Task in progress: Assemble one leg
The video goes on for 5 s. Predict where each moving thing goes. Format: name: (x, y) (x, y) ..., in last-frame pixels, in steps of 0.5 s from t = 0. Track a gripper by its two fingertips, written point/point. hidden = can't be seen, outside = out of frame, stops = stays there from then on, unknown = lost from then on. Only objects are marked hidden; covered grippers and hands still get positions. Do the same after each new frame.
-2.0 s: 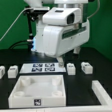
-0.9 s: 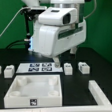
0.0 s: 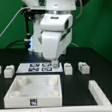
white square tabletop: (35, 91) (35, 91) (35, 91) (35, 91) (35, 91) (35, 90) (36, 90) (46, 93) (57, 95) (69, 95) (68, 95)
gripper: (56, 67)/(61, 60) (54, 68)/(59, 60) (48, 71)/(48, 63) (40, 79)/(40, 70) (41, 81)/(42, 73) (41, 78)/(41, 77) (41, 78)/(41, 77) (47, 80)/(47, 79) (66, 83)/(66, 81) (70, 83)/(70, 82) (68, 87)/(66, 80)

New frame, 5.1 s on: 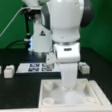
gripper: (68, 88)/(66, 79) (69, 85)/(68, 75) (66, 68)/(69, 61) (64, 68)/(72, 62) (72, 66)/(88, 62) (81, 65)/(97, 62) (79, 65)/(94, 63) (79, 66)/(94, 63) (79, 69)/(93, 66) (80, 69)/(91, 68) (82, 69)/(89, 68)

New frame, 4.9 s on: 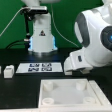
white table leg with tags: (84, 68) (84, 63) (83, 52) (79, 54) (75, 56) (71, 58) (78, 61) (70, 64) (83, 71) (86, 72) (87, 75)
gripper: (82, 69)/(89, 68) (82, 64)/(89, 63) (81, 53)/(88, 52) (76, 55)/(83, 53) (65, 54)/(73, 52) (68, 53)/(76, 52) (73, 55)/(82, 54) (66, 58)/(75, 56) (77, 64)/(87, 62) (81, 65)/(91, 63) (79, 68)/(90, 67)

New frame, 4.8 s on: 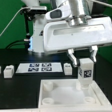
white table leg with tags: (86, 73) (88, 78) (89, 80) (89, 83) (89, 86) (89, 87) stops
gripper: (79, 65)/(90, 64) (82, 70)/(93, 69) (84, 73)/(94, 72) (84, 74)/(94, 72) (83, 78)/(94, 76) (82, 79)/(93, 78) (79, 80)/(96, 77) (75, 80)/(98, 76) (76, 72)/(99, 68) (76, 73)/(99, 68) (74, 73)/(97, 67)

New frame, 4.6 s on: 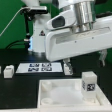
white square tabletop: (67, 95) (67, 95) (67, 95) (67, 95) (67, 95) (67, 95) (67, 95) (69, 95) (70, 95) stops
white table leg with tags: (89, 87) (89, 87) (89, 87) (89, 87) (89, 87) (88, 87) (88, 86) (90, 86) (92, 87) (95, 87) (95, 87)
gripper: (75, 73)/(98, 67) (74, 72)/(97, 66) (71, 71)/(95, 67) (70, 75)/(95, 71) (76, 79)/(100, 75) (78, 81)/(96, 79) (81, 81)/(92, 79) (85, 80)/(95, 80) (87, 79)/(94, 82) (84, 77)/(98, 84) (83, 78)/(107, 81)

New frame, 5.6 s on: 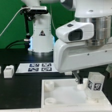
white table leg with tags: (95, 87) (94, 87) (92, 87) (92, 87) (92, 87) (93, 87) (95, 87) (95, 87) (92, 87) (91, 87) (92, 87)
gripper: (83, 83)/(105, 78) (84, 83)/(102, 79) (87, 82)/(98, 80) (86, 80)/(98, 81) (88, 79)/(96, 83) (86, 77)/(99, 85) (81, 78)/(104, 84) (80, 83)/(104, 81) (83, 85)/(101, 80) (87, 84)/(97, 82) (87, 83)/(98, 83)

